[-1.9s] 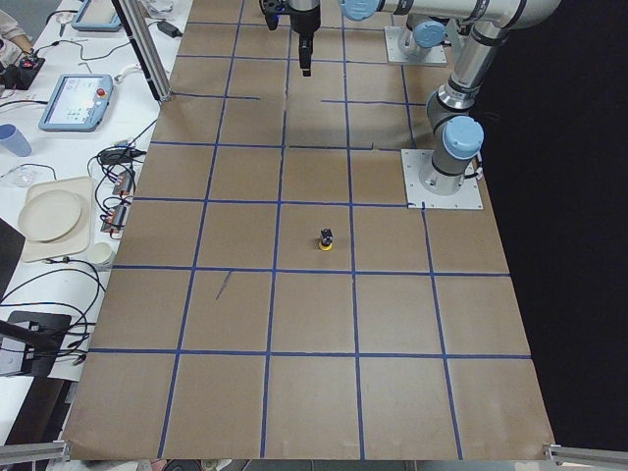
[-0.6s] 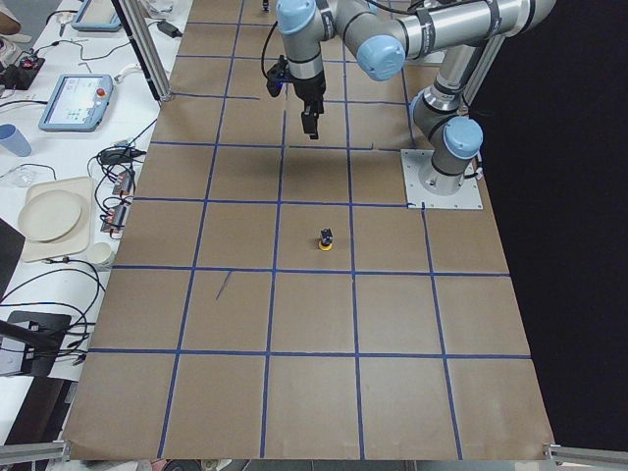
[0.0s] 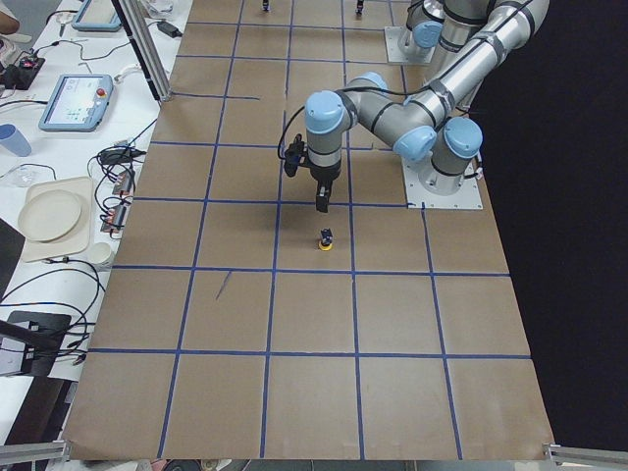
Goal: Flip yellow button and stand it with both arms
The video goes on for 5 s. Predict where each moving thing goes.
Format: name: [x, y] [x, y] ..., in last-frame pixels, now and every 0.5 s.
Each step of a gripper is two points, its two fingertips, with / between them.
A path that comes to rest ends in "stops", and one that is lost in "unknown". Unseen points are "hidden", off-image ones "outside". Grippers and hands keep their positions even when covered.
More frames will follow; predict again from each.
robot's left gripper: [326, 211]/[330, 186] [328, 240]/[329, 215] [331, 244]/[327, 219] [334, 246]/[327, 222] [334, 247]/[327, 224] [333, 248]/[327, 225] [333, 248]/[328, 228] [333, 247]/[328, 230] [326, 241]/[323, 231] [318, 214]/[317, 203] [319, 148]/[318, 136]

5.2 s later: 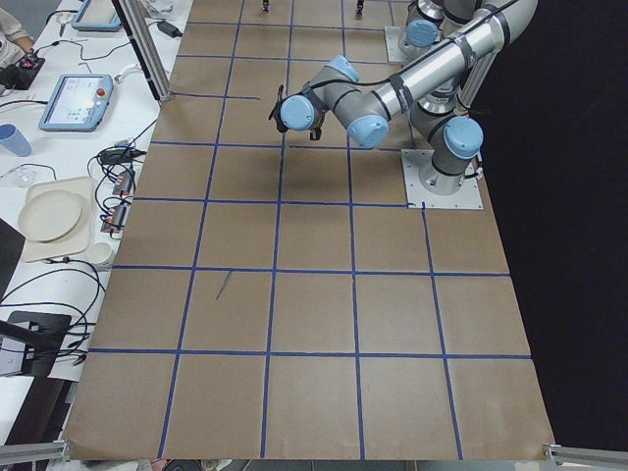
robot's left gripper: [320, 125]/[319, 112] [322, 48]/[322, 34] outside outside outside outside stops

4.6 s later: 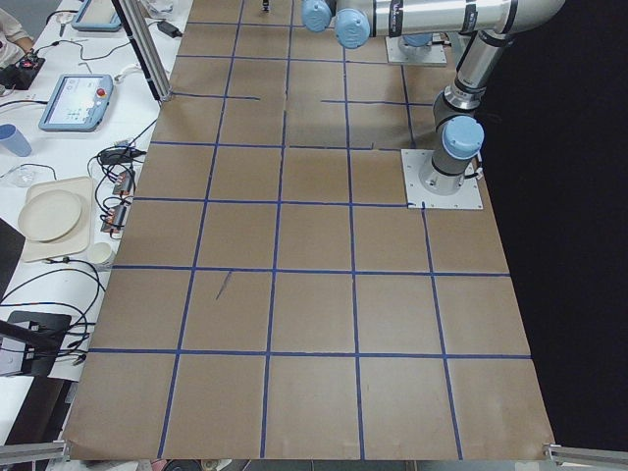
robot's left gripper: outside outside outside outside outside [313, 20]/outside [307, 52]/[309, 31] [299, 69]/[301, 50] stops

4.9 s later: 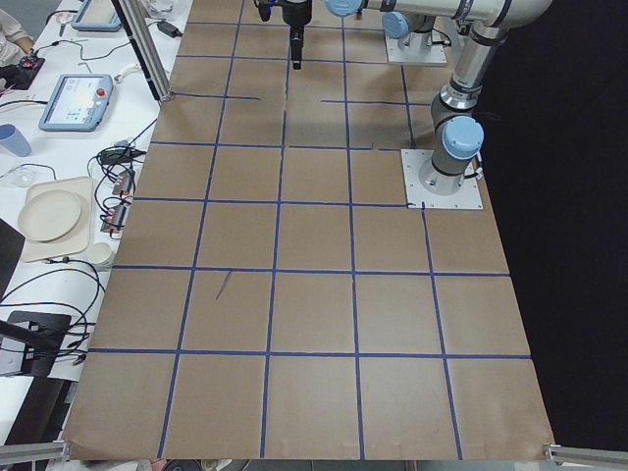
robot's right gripper: outside outside [317, 0]/outside [314, 4]/[306, 2] [313, 5]/[305, 3] [318, 3]/outside outside outside outside outside outside

